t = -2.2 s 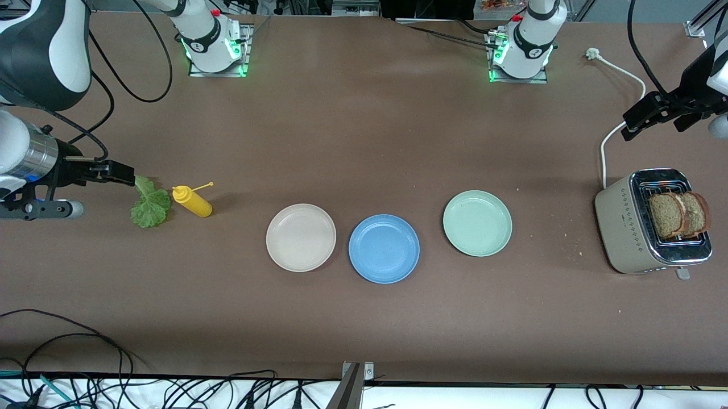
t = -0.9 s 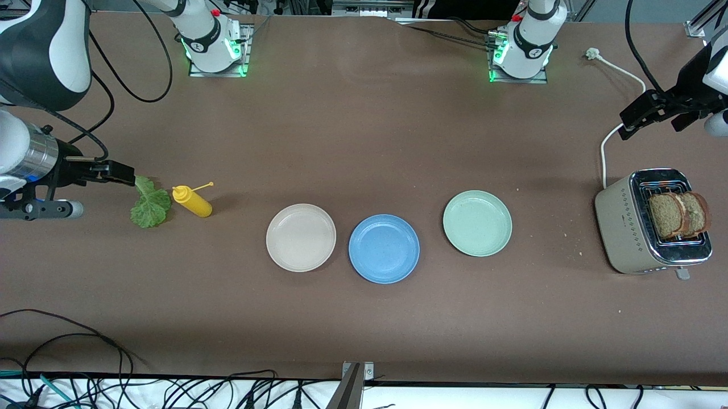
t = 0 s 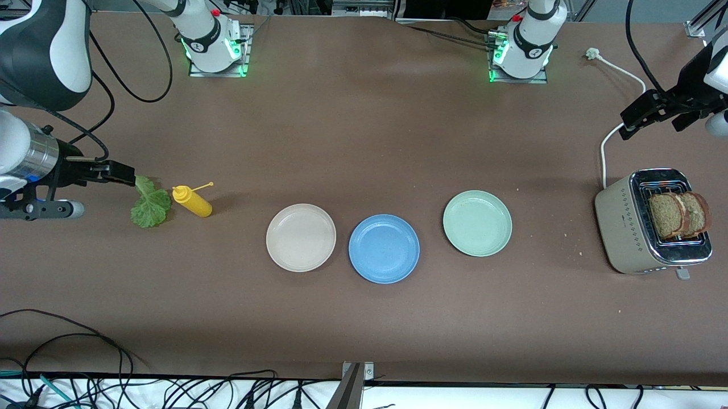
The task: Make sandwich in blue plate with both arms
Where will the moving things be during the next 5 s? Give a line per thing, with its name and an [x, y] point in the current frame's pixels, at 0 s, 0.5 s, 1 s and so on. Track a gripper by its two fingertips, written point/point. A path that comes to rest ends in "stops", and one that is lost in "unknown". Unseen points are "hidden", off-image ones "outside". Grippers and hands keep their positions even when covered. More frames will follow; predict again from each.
robot's left gripper: [623, 135]/[672, 127] [622, 134]/[672, 127] [622, 134]/[671, 127] [621, 134]/[670, 127] [621, 134]/[670, 126] [626, 134]/[675, 127] [622, 136]/[671, 129] [627, 143]/[675, 134] [632, 171]/[682, 163] [651, 188]/[702, 183] [651, 212]/[696, 205]
robot's right gripper: [87, 181]/[131, 182] [96, 188]/[140, 187] [111, 192]/[154, 190] [100, 192]/[141, 192] [103, 192]/[144, 192] [79, 191]/[120, 194] [44, 184]/[86, 188] [54, 186]/[96, 188] [61, 182]/[105, 181] [67, 181]/[111, 179] [73, 187]/[117, 185]

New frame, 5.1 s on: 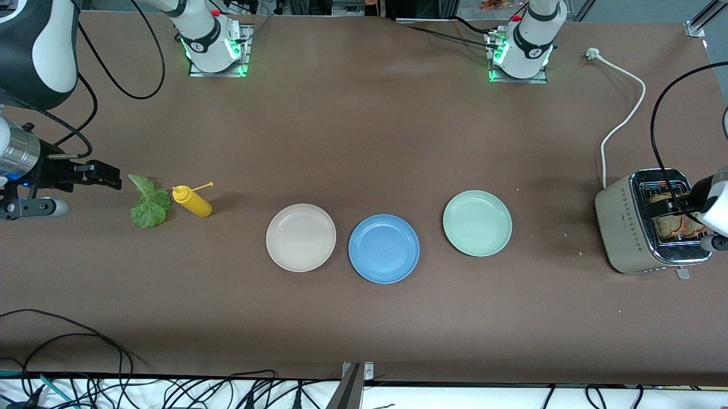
slice of brown bread: [665, 215] [665, 215] [665, 215] [664, 215] [660, 215] [665, 212] [636, 204] [593, 196] [507, 188] [455, 192] [416, 218]
robot's left gripper: [651, 214]/[696, 207] [659, 224]/[700, 219] [654, 223]/[692, 218] [654, 222]/[683, 218] [664, 220]/[669, 219] [675, 213]/[680, 212] [675, 191]/[679, 191] [613, 193]/[616, 193] [522, 187]/[525, 188] [467, 193]/[470, 193] [425, 217]/[428, 217]

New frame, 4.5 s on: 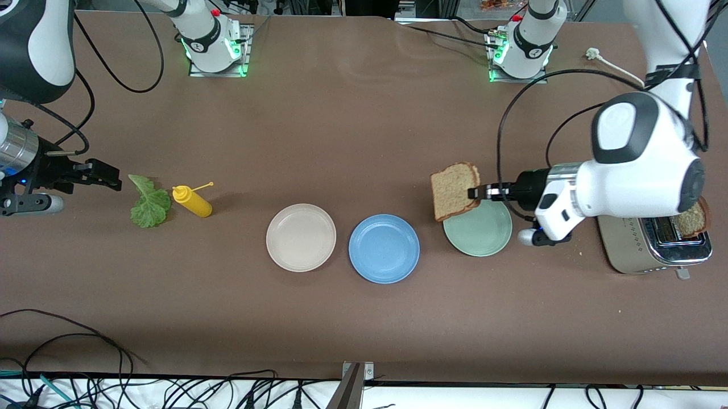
slice of brown bread: [456, 191] [417, 218] [400, 234] [387, 246] [381, 248] [380, 249] [387, 250] stops
robot's left gripper: [469, 192]/[471, 192] [426, 216]/[429, 216] [404, 237]/[406, 236] [398, 245]/[400, 244] [386, 246]/[388, 246] [390, 249]/[393, 249] [391, 255]/[409, 252] [426, 271]/[449, 264] [500, 241]/[533, 240] [588, 212]/[634, 214] [642, 188]/[694, 188]
robot's right gripper: [73, 189]/[117, 187] [73, 189]/[117, 187] [73, 189]/[117, 187] [73, 189]/[117, 187] [73, 189]/[117, 187] [73, 189]/[117, 187] [73, 189]/[117, 187] [73, 189]/[117, 187] [74, 191]/[118, 188] [75, 202]/[116, 198] [92, 207]/[127, 196]

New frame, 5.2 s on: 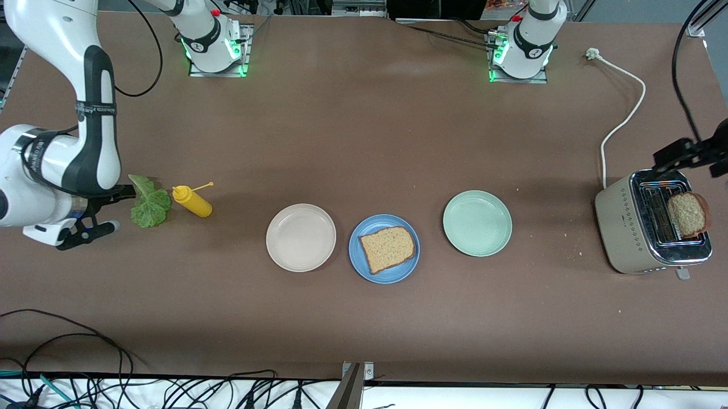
green lettuce leaf: [150, 204] [150, 204] [150, 204] [150, 204] [147, 211] [136, 226] [191, 231] [297, 230] [373, 234] [393, 239] [394, 241]
robot's left gripper: [656, 172]/[710, 171] [679, 132]/outside [650, 136]/[697, 131] [642, 137]/[688, 132] [641, 138]/[687, 133] [641, 138]/[687, 133] [641, 139]/[687, 133] [643, 139]/[689, 133] [650, 140]/[694, 133] stops
robot's right gripper: [99, 206]/[131, 194] [119, 195]/[146, 181] [127, 192]/[152, 179] [138, 187]/[148, 182] [142, 188]/[143, 187] [119, 201]/[120, 200] [169, 205]/[170, 204] [292, 210]/[293, 209] [354, 222]/[355, 221] [368, 234]/[369, 233] [367, 241]/[367, 240]

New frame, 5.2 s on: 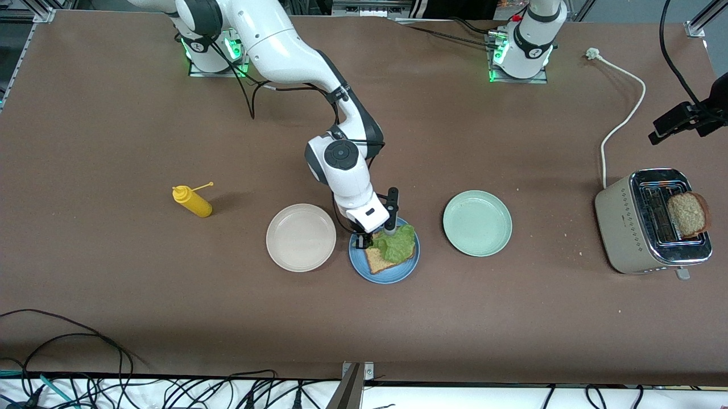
robot's left gripper: [652, 140]/[697, 133] [653, 140]/[697, 133] [654, 140]/[698, 133] [655, 143]/[699, 135] [655, 147]/[700, 140] [658, 151]/[701, 143] stops
robot's right gripper: [369, 244]/[369, 243] [370, 247]/[370, 246] [368, 254]/[372, 238] [335, 258]/[348, 229] [211, 250]/[239, 223] [137, 222]/[171, 205] [131, 213]/[147, 183] [148, 203]/[150, 170] [171, 205]/[170, 174] [185, 210]/[184, 180] [203, 210]/[202, 185]

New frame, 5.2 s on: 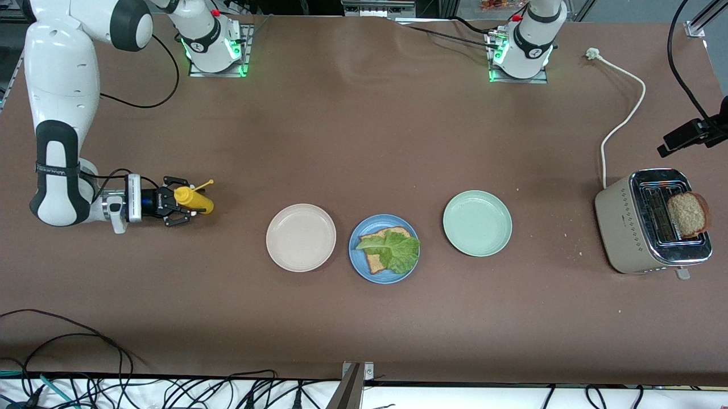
yellow mustard squeeze bottle: [193, 200] [209, 221] [259, 231] [298, 224] [316, 216] [324, 214] [327, 216] [329, 217] [319, 218] [280, 218] [223, 216]
robot's left gripper: [661, 152]/[703, 143] [662, 152]/[704, 143] [663, 152]/[705, 143] [663, 152]/[705, 143] [663, 153]/[705, 144] [668, 158]/[710, 150] [681, 174]/[721, 169] [689, 187]/[727, 184] [687, 197]/[723, 197] [684, 201]/[717, 200] [688, 202]/[705, 202]
robot's right gripper: [206, 208]/[205, 190] [214, 229]/[214, 218] [269, 237]/[270, 233] [303, 231]/[304, 228] [317, 221]/[319, 218] [314, 227]/[315, 225] [320, 227]/[320, 225] [324, 229]/[323, 227] [320, 231]/[319, 230] [274, 228]/[275, 225] [201, 223]/[204, 219]

